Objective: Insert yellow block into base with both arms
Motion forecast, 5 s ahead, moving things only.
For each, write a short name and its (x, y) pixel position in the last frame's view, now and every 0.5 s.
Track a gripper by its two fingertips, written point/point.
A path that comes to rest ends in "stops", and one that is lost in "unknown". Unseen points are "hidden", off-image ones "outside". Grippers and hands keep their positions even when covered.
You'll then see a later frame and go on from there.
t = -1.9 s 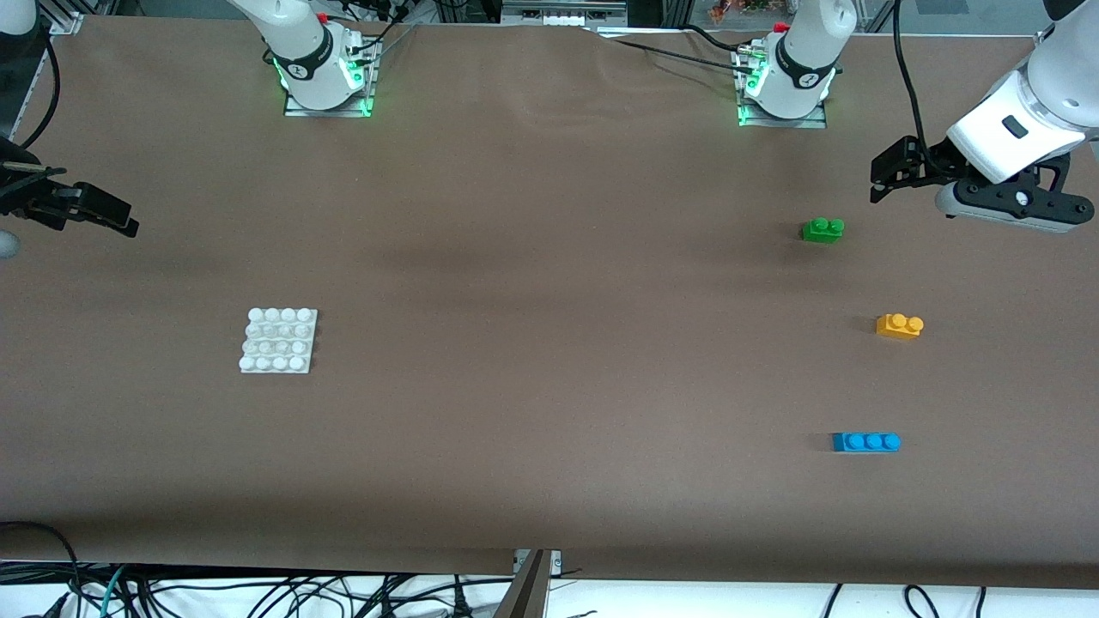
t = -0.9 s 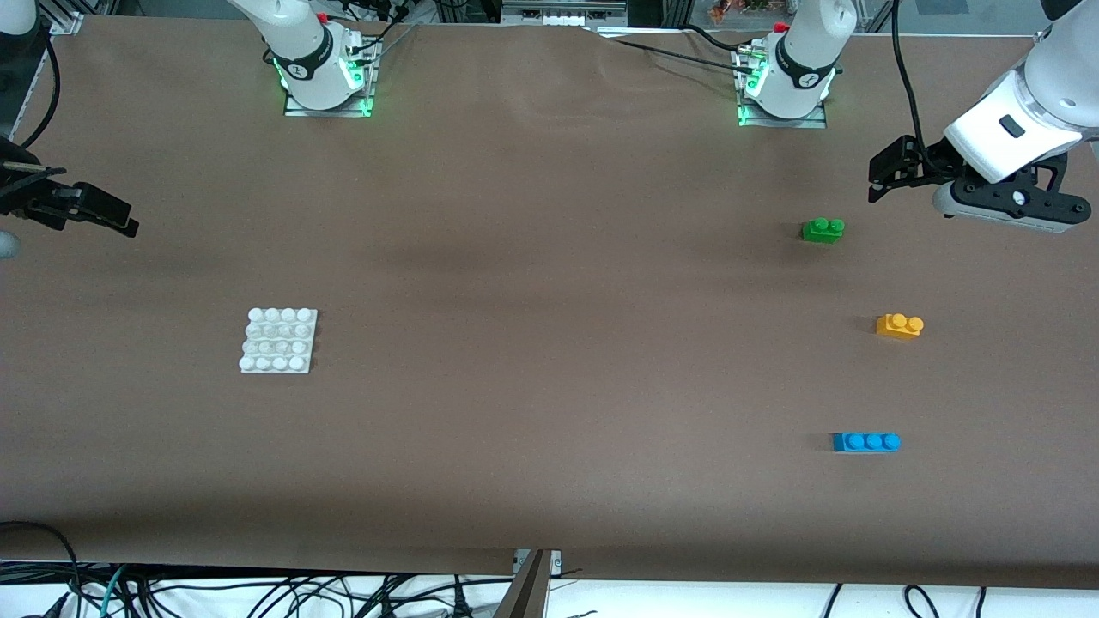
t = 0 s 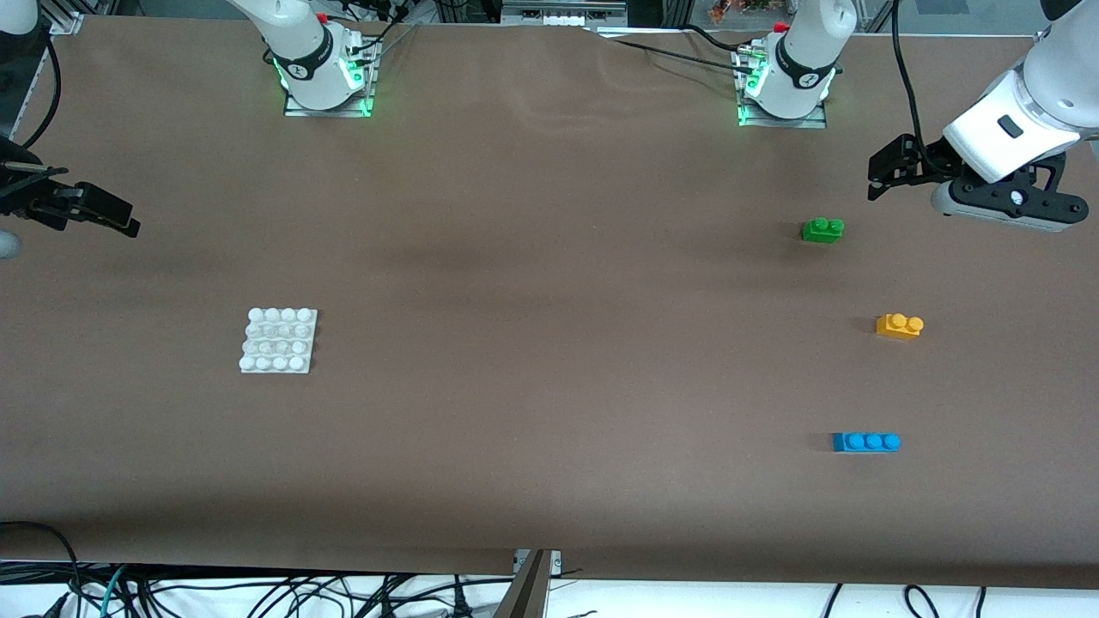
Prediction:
robot's left gripper: (873, 193)/(942, 206) (873, 193)/(943, 206) (873, 193)/(943, 206) (880, 195)/(950, 207) (880, 195)/(949, 207) (889, 203)/(957, 213) (894, 217)/(962, 226) (897, 238)/(963, 245) (903, 236)/(969, 242) (912, 247)/(980, 251) (918, 252)/(985, 254)
robot's right gripper: (67, 224)/(133, 230) (67, 224)/(133, 230) (67, 224)/(133, 230) (67, 223)/(133, 230) (111, 243)/(172, 249) (183, 306)/(227, 316) (196, 334)/(234, 346) (216, 333)/(253, 345) (231, 331)/(268, 343) (236, 330)/(273, 340) (238, 328)/(275, 335)

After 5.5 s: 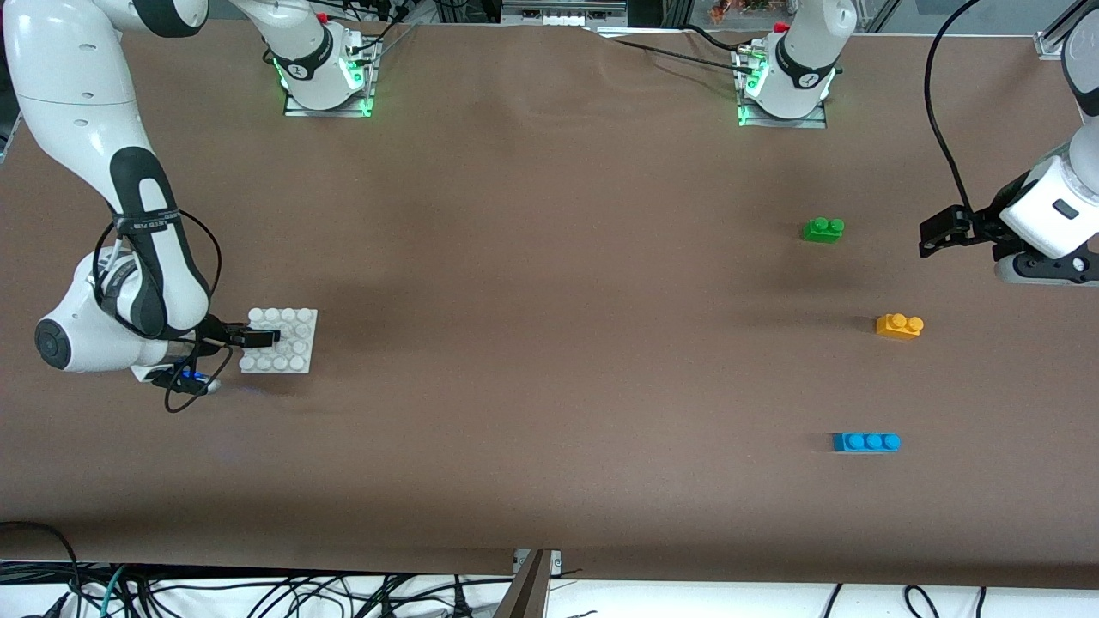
white studded base plate: (278, 340) (280, 340) (296, 340) (323, 342) (353, 343) (380, 343) (404, 342) (431, 342) (462, 340) (502, 336) (538, 333)
robot's left gripper: (924, 250)/(992, 252) (927, 234)/(995, 237) (934, 240)/(1004, 242) (943, 248)/(1015, 249) stops
robot's right gripper: (241, 327)/(276, 334) (249, 328)/(277, 334) (265, 329)/(292, 334) (293, 329)/(320, 335) (324, 329)/(351, 336) (349, 328)/(377, 337) (371, 327)/(401, 336) (399, 327)/(429, 336) (431, 324)/(463, 334) (468, 322)/(501, 331) (505, 320)/(538, 328)

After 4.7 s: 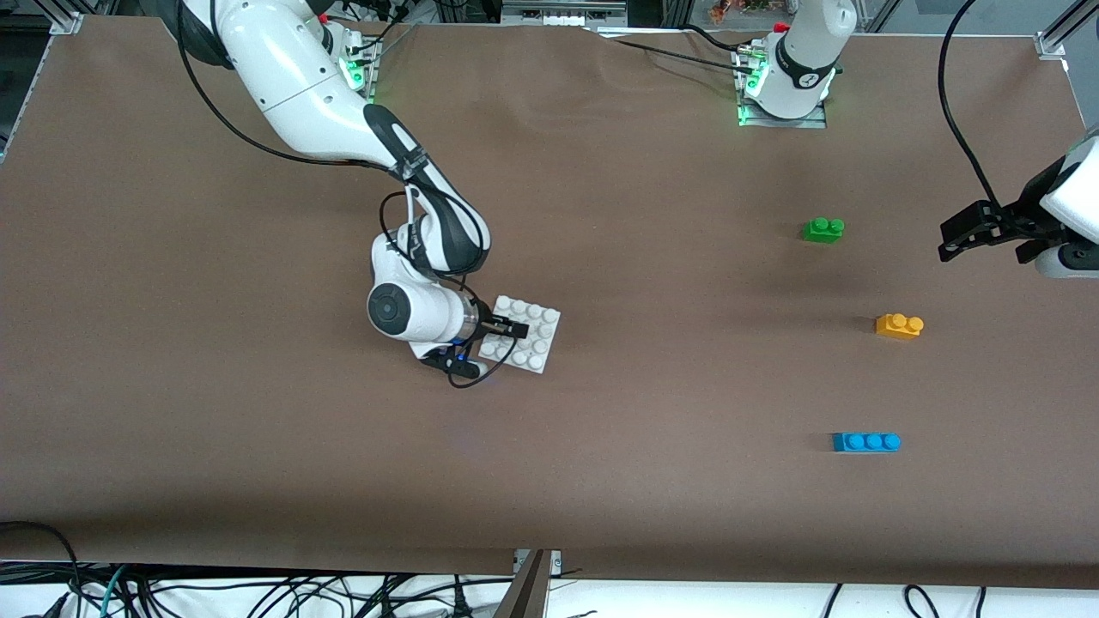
white studded base plate: (520, 335) (551, 332) (577, 331) (592, 330) (607, 323) (624, 316) stops
robot's right gripper: (486, 320)/(520, 329) (517, 319)/(551, 327) (545, 313)/(580, 317) (560, 313)/(594, 315) (578, 305)/(612, 304) (595, 298)/(629, 294) (579, 322)/(617, 317) (523, 341)/(565, 339) (404, 354)/(448, 356) (286, 359)/(333, 362) (178, 326)/(235, 326)

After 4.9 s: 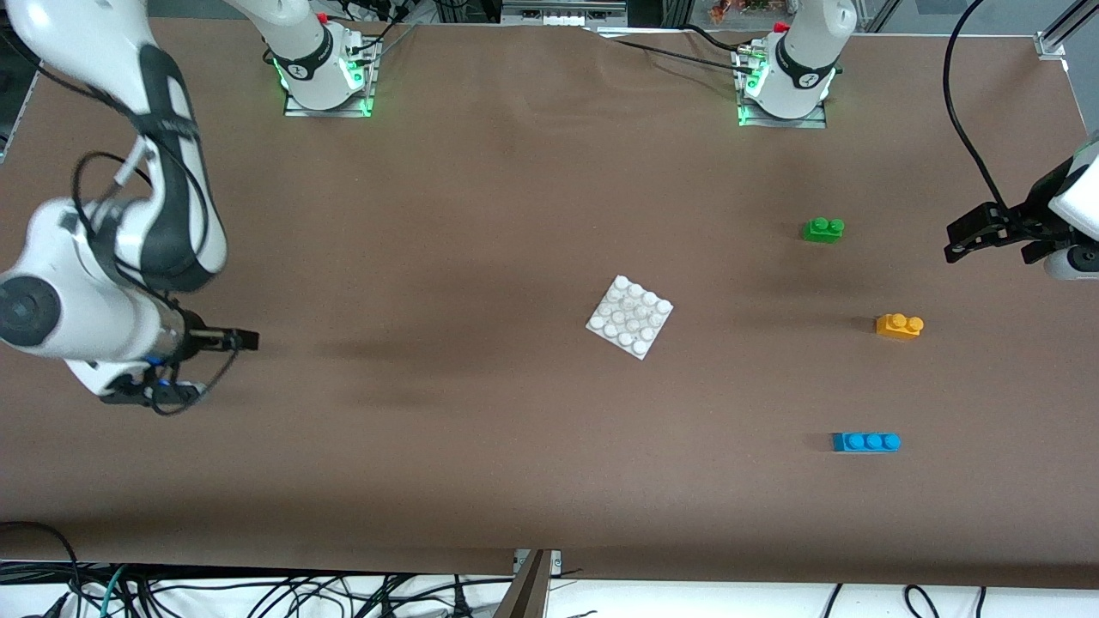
robot's left gripper: (950, 255)/(1021, 255) (948, 257)/(1020, 257) (915, 270)/(980, 270) (920, 276)/(985, 276) (934, 260)/(1001, 259) (938, 306)/(995, 301) (908, 316)/(957, 314) (890, 316)/(936, 320) (881, 317)/(926, 326) stops
robot's right gripper: (198, 344)/(252, 345) (149, 242)/(212, 247) (108, 194)/(173, 203) (121, 202)/(185, 210) (123, 204)/(187, 211) (126, 205)/(189, 212) (127, 205)/(190, 212) (127, 205)/(190, 212) (126, 204)/(190, 212) (122, 204)/(185, 212) (111, 204)/(174, 213)

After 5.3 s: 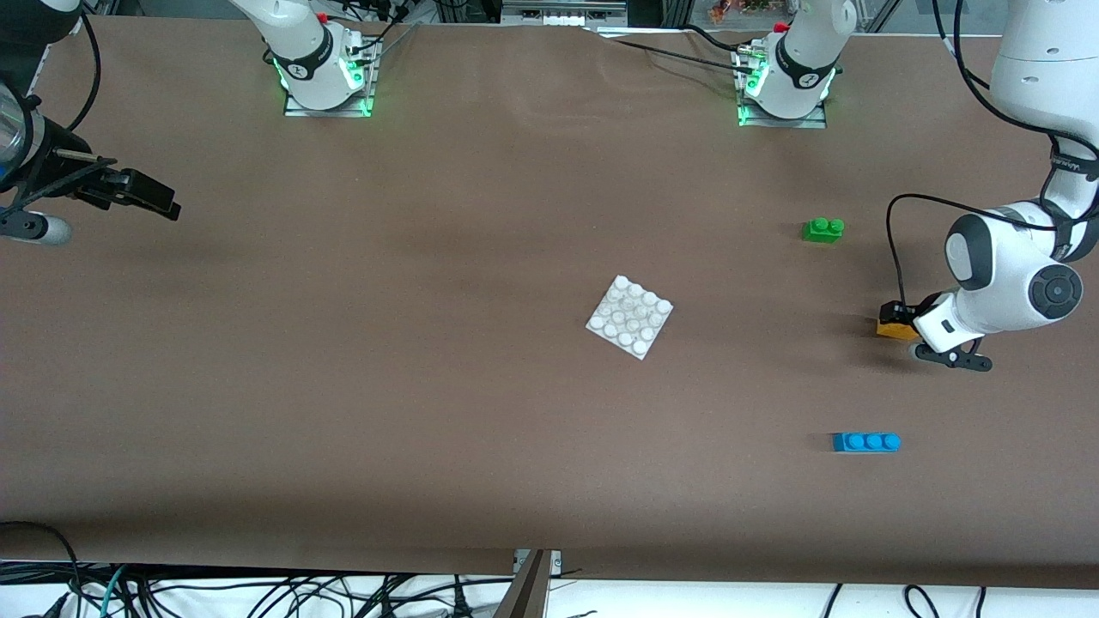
yellow block: (900, 326) (914, 322) (806, 315) hidden hidden hidden (639, 304) stops
robot's left gripper: (884, 319)/(918, 326) (907, 314)/(941, 321) (801, 304)/(836, 319) (664, 285)/(695, 302) (635, 283)/(663, 302) (621, 276)/(650, 293) (624, 280)/(652, 296) (623, 285)/(651, 301) (623, 290)/(651, 306) (625, 295)/(652, 312) (617, 299)/(656, 323)

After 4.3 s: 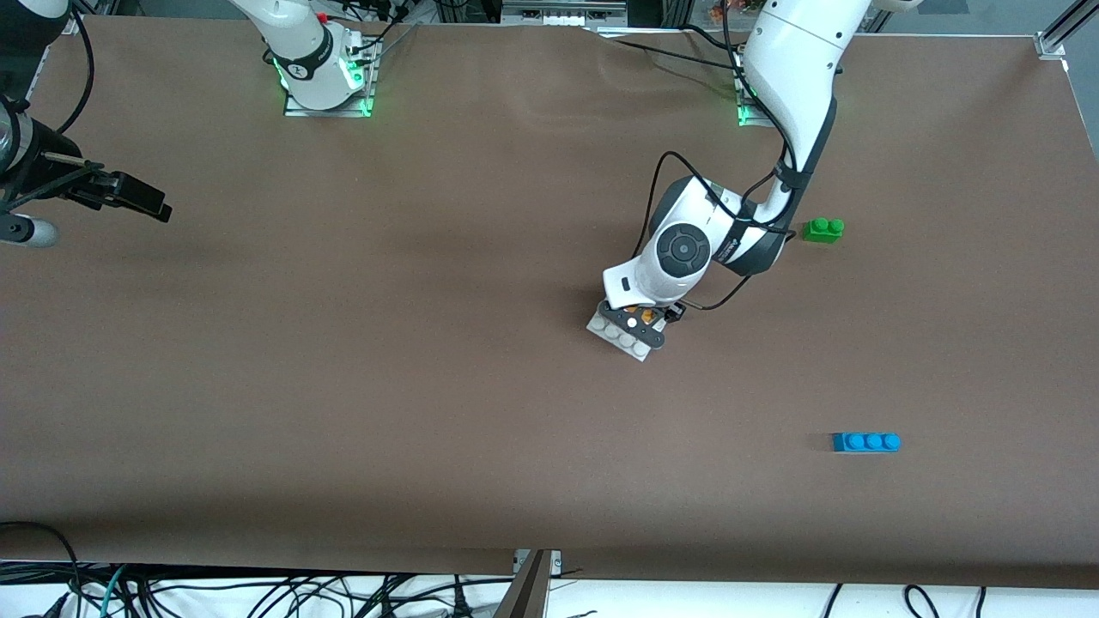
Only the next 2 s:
robot's left gripper: (625, 295)/(652, 312) (621, 296)/(656, 317) (626, 297)/(669, 322) (719, 259)/(772, 282) (804, 206)/(868, 218)

